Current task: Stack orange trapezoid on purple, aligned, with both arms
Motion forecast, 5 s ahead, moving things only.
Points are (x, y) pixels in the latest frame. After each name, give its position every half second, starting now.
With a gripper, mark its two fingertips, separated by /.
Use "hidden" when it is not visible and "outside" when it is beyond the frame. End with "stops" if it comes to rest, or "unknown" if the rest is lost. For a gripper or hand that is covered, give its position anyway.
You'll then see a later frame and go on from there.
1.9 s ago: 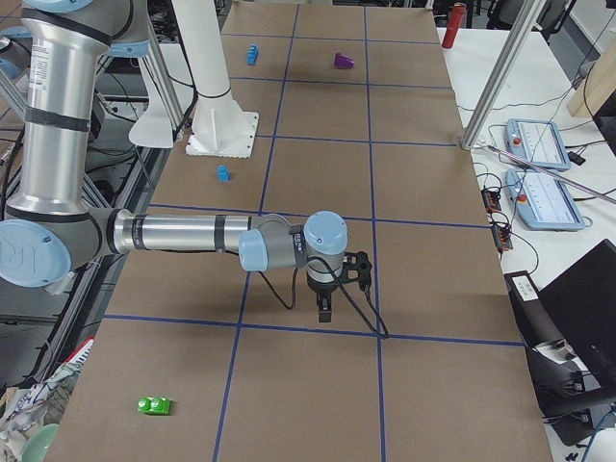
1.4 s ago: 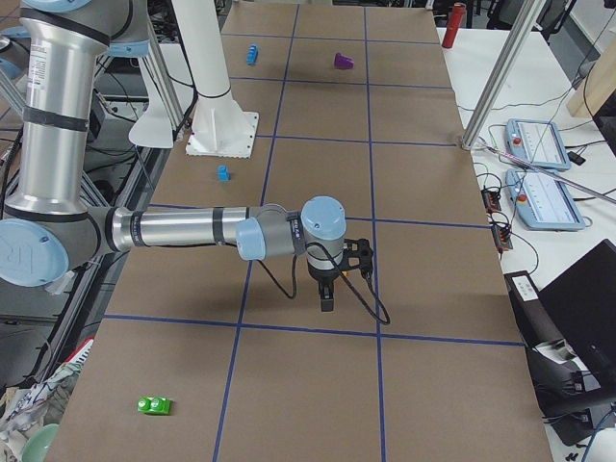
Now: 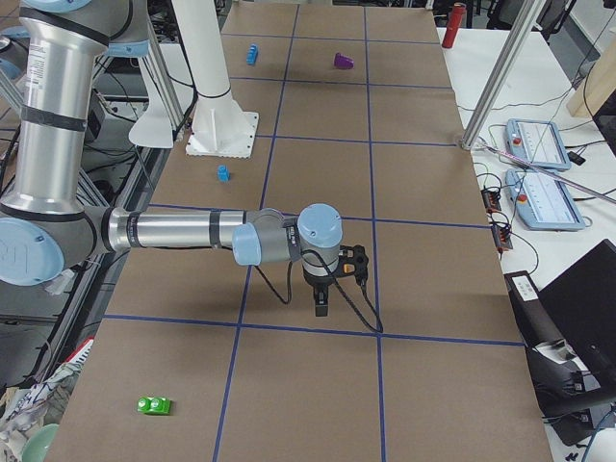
purple trapezoid block: (343, 62) (343, 62) (343, 62) (343, 62) (343, 62) (345, 62) (348, 63) (350, 66) (341, 93) (335, 115) (330, 133)
robot's left gripper: outside outside/(335, 5) (337, 18)/(335, 24) (335, 34)/(332, 41) (334, 52)/(331, 60) (335, 59)/(331, 68) (336, 65)/(334, 68) (343, 67)/(342, 70) (334, 94)/(334, 97) (318, 123)/(317, 128) (317, 134)/(316, 139)

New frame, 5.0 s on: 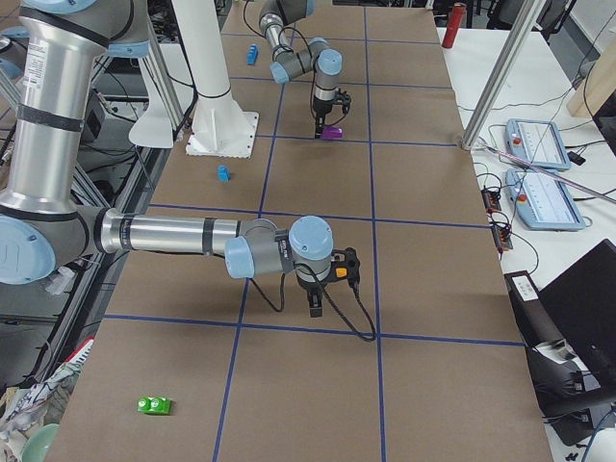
orange trapezoid block: (337, 270) (336, 269) (336, 268) (336, 268) (336, 268) (336, 268) (336, 268) (336, 266) (336, 263) (337, 259) (340, 250)
robot's left gripper: (316, 134)/(316, 139) (317, 135)/(316, 141) (317, 136)/(316, 142) (317, 137)/(316, 142) (319, 135)/(317, 143) (326, 122)/(325, 135) (327, 120)/(326, 133) (327, 119)/(326, 133) (327, 118)/(326, 132) (327, 118)/(326, 131) (328, 112)/(327, 125)
robot's right gripper: (313, 277)/(316, 309) (313, 276)/(317, 307) (312, 275)/(316, 306) (311, 274)/(316, 305) (310, 271)/(316, 301) (318, 258)/(318, 286) (328, 252)/(328, 278) (333, 251)/(333, 276) (333, 256)/(333, 277) (335, 257)/(336, 270) (337, 252)/(337, 261)

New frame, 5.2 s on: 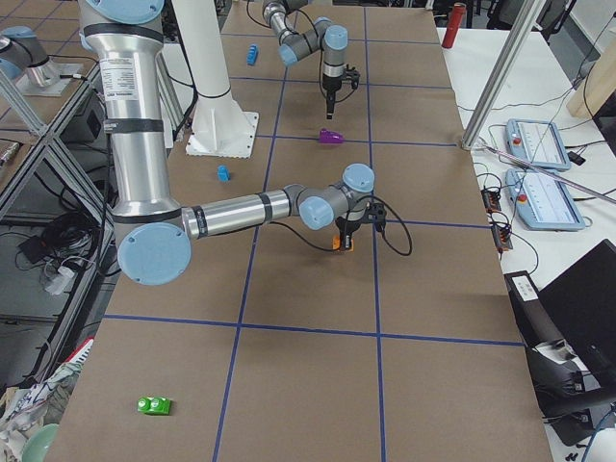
orange trapezoid block: (343, 244) (346, 179) (339, 156) (331, 137) (327, 126) stops
robot's left gripper: (329, 107)/(328, 120) (329, 85)/(326, 96) (328, 75)/(324, 87) stops
robot's right gripper: (342, 240)/(342, 249) (347, 180)/(347, 187) (333, 134)/(334, 141) (327, 125)/(327, 131) stops

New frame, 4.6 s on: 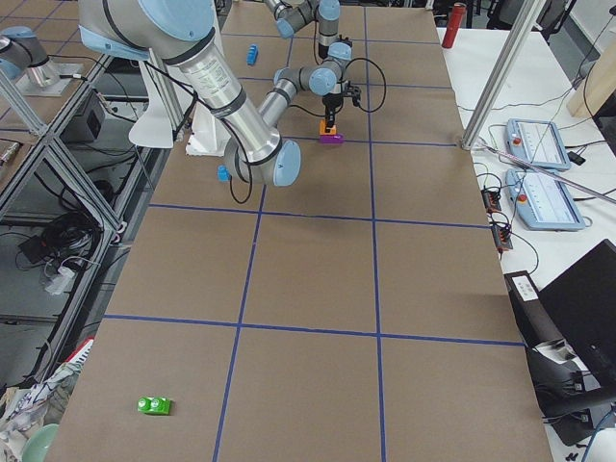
robot's left gripper: (327, 75)/(323, 86) (327, 75)/(324, 86) (327, 75)/(324, 86) (327, 74)/(324, 86) (327, 74)/(324, 86) (327, 75)/(323, 86) (327, 74)/(324, 86) (333, 64)/(329, 76) (342, 39)/(336, 49) (344, 8)/(339, 16) outside/(337, 3)
robot's right gripper: (327, 127)/(327, 133) (325, 128)/(326, 133) (324, 128)/(324, 133) (325, 127)/(325, 133) (325, 127)/(325, 133) (325, 127)/(325, 134) (329, 120)/(329, 136) (334, 154)/(333, 172) (336, 208)/(340, 231) (322, 255)/(327, 283) (314, 277)/(317, 309)

